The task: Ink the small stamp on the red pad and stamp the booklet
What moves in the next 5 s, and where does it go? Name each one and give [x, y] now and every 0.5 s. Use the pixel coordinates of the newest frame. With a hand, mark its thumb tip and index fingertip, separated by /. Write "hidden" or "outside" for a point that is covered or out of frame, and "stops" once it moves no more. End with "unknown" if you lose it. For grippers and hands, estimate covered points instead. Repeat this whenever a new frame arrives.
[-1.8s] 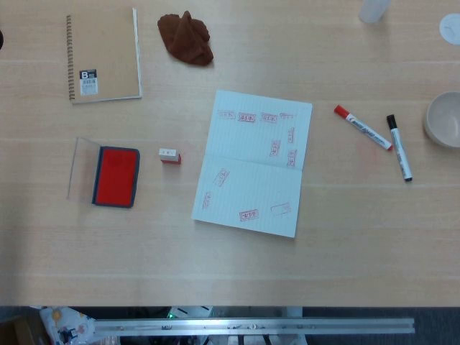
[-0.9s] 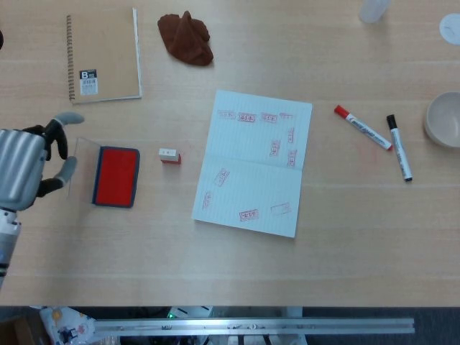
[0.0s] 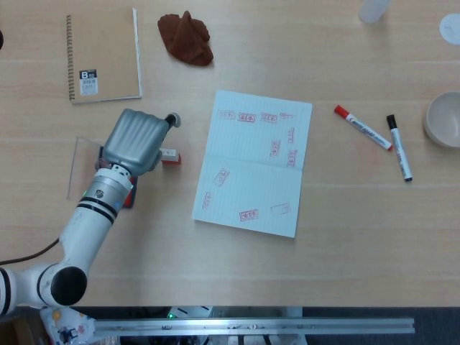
small red and white stamp: [170, 156] [170, 156] [170, 156] [170, 157] [170, 163] [169, 165] stops
five-fingered robot hand: [160, 154]/[178, 124] [172, 160]/[188, 134] [169, 161]/[180, 141] [167, 163]/[175, 147] [167, 167]/[176, 155] [167, 168]/[178, 154] [167, 167]/[178, 153] [166, 166]/[174, 154] stops

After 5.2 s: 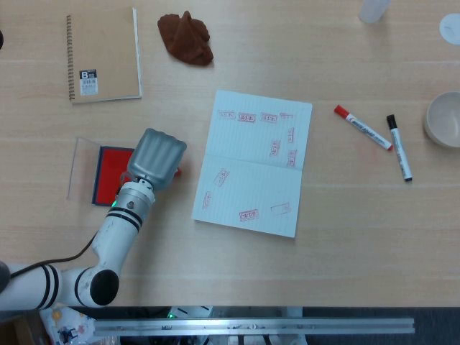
small red and white stamp: [171, 167] [157, 155] hidden hidden hidden hidden hidden hidden [149, 168] [198, 178] hidden
five-fingered robot hand: [168, 168]/[175, 157] [153, 157]/[162, 145] [124, 162]/[132, 149] [119, 166]/[127, 155] [119, 167]/[128, 155] [116, 165]/[125, 154] [109, 166]/[118, 154] [107, 165]/[115, 152] [144, 168]/[153, 156] [199, 180]/[210, 169] [226, 194]/[237, 183]

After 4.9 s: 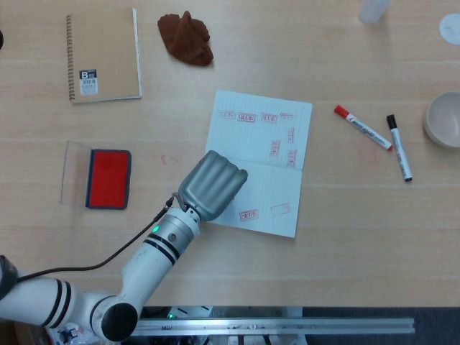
five-fingered robot hand: [225, 193]/[236, 182] [229, 199]/[241, 188] [228, 201]/[239, 190] [229, 202]/[240, 192] [230, 203]/[241, 193] [229, 202]/[240, 192] [219, 192]/[229, 181] [194, 175]/[204, 164] [167, 171]/[178, 159] [158, 166]/[168, 154] [154, 166]/[168, 149]

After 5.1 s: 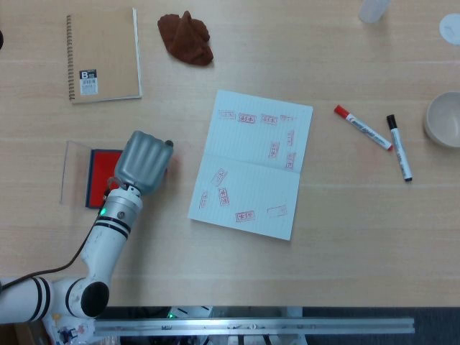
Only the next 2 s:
five-fingered robot hand: [153, 167]/[168, 148] [141, 161]/[156, 132] [86, 150]/[94, 113] [21, 174]/[22, 140] [3, 190]/[2, 157]

